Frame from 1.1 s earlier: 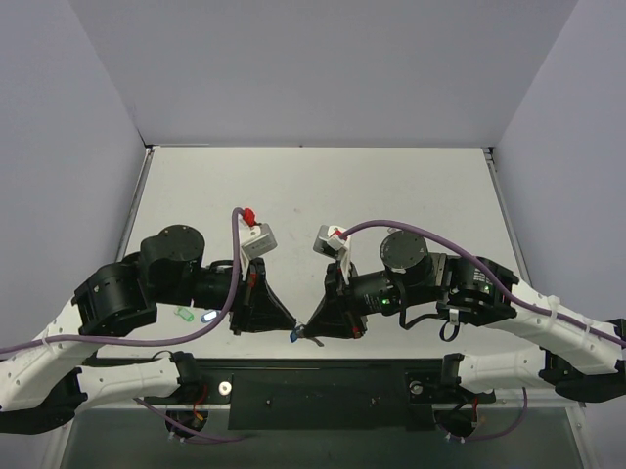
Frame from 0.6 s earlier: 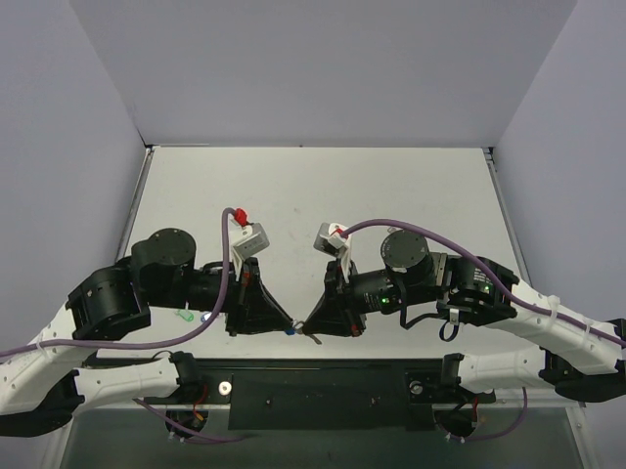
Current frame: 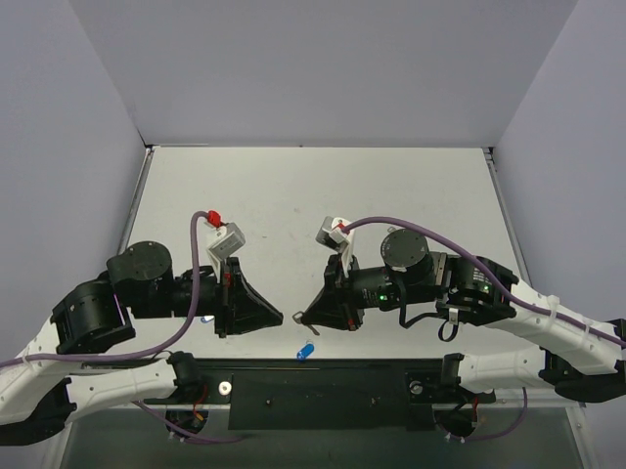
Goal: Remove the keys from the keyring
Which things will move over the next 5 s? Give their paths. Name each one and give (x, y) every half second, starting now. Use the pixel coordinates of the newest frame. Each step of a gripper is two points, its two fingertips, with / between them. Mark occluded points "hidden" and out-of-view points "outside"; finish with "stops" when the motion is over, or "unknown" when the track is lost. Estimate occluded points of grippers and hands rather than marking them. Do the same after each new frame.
blue key tag: (306, 351) (306, 351) (306, 351) (306, 351) (306, 351) (306, 351) (302, 348) (298, 343) stops
small silver key: (306, 323) (317, 301) (349, 276) (366, 275) (373, 277) (377, 277) (379, 277) (378, 278) (360, 282) (322, 289) (291, 288)
robot's left gripper: (282, 317)/(283, 318) (283, 322)/(288, 326) (298, 332)/(310, 335) (298, 336)/(312, 337) (308, 333)/(326, 335) (299, 339)/(314, 342) (302, 339)/(308, 340) (288, 305)/(290, 306) (267, 274)/(293, 275) (217, 271)/(246, 270) (202, 278)/(231, 276)
robot's right gripper: (302, 319)/(303, 317) (311, 293)/(312, 291) (351, 270)/(352, 270) (365, 269)/(367, 269) (374, 270)/(376, 269) (377, 270)/(379, 270) (378, 271)/(380, 270) (378, 272)/(380, 271) (363, 278)/(365, 278) (319, 287)/(322, 287) (295, 278)/(327, 275)

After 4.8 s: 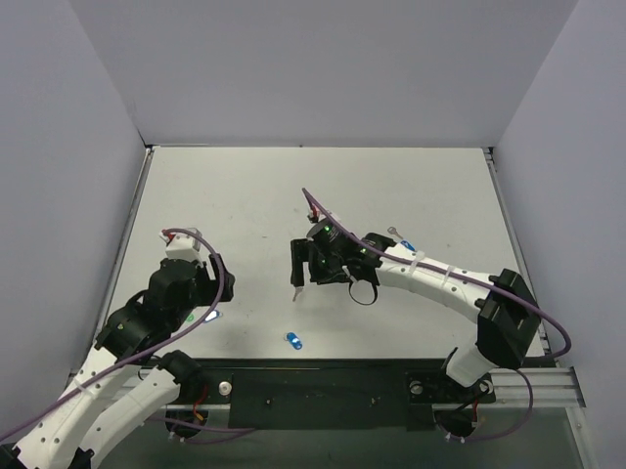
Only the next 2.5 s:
small silver key: (297, 290) (282, 284) stops
robot's right gripper: (294, 281)/(323, 277) (300, 272)/(333, 269) (345, 241)/(378, 241) (365, 266)/(398, 274) (354, 294)/(389, 292) (355, 288)/(389, 286)

